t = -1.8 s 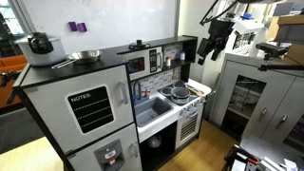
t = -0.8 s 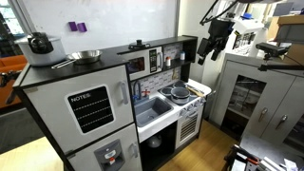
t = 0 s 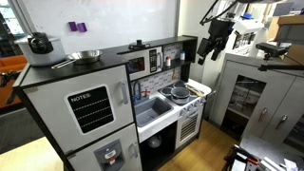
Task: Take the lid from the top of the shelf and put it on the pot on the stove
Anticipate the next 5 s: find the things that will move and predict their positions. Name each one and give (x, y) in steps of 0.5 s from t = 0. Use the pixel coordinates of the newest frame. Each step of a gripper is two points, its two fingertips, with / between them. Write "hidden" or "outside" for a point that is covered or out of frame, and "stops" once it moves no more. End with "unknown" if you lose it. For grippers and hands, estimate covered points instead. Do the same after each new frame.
gripper: (212, 59)/(201, 63) (212, 59)/(201, 63) (212, 59)/(201, 63) (212, 59)/(201, 63) (212, 59)/(201, 63) (212, 59)/(201, 63) (212, 59)/(201, 63) (210, 52)/(199, 56) (202, 34)/(190, 38) (185, 29)/(174, 33) (181, 29)/(170, 33)

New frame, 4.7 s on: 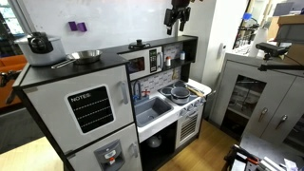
gripper: (180, 30)/(170, 34) (181, 30)/(170, 33) (181, 30)/(170, 33) (181, 30)/(170, 33) (179, 25)/(168, 29) (166, 28)/(157, 32) (158, 30)/(151, 35) (151, 33)/(144, 37) (146, 35)/(137, 38) (145, 38)/(136, 40) (144, 40)/(135, 41)

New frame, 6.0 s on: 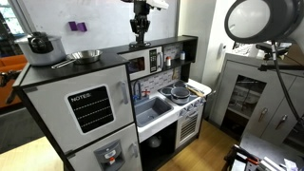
black pot lid with knob: (140, 44) (144, 33) (148, 31) (156, 37) (165, 50) (173, 62) (178, 69) (181, 74) (183, 78) stops
gripper: (142, 40)/(138, 41) (146, 29)/(143, 29) (151, 28)/(146, 29) (159, 34)/(154, 34) (168, 44)/(163, 44) (177, 60)/(171, 60) (182, 68)/(177, 69) (185, 72)/(181, 73) (186, 74)/(181, 75) stops

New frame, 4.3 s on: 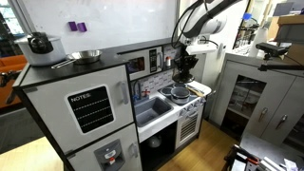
black pot lid with knob: (183, 78) (183, 78) (183, 78) (183, 78) (184, 79) (184, 81) (182, 83) (181, 85) (181, 86) stops
gripper: (186, 74)/(181, 75) (186, 74)/(181, 75) (186, 74)/(181, 75) (186, 74)/(181, 75) (186, 75)/(181, 76) (187, 78)/(183, 79) (185, 80)/(181, 81) (184, 81)/(179, 81) (184, 85)/(180, 85) stops

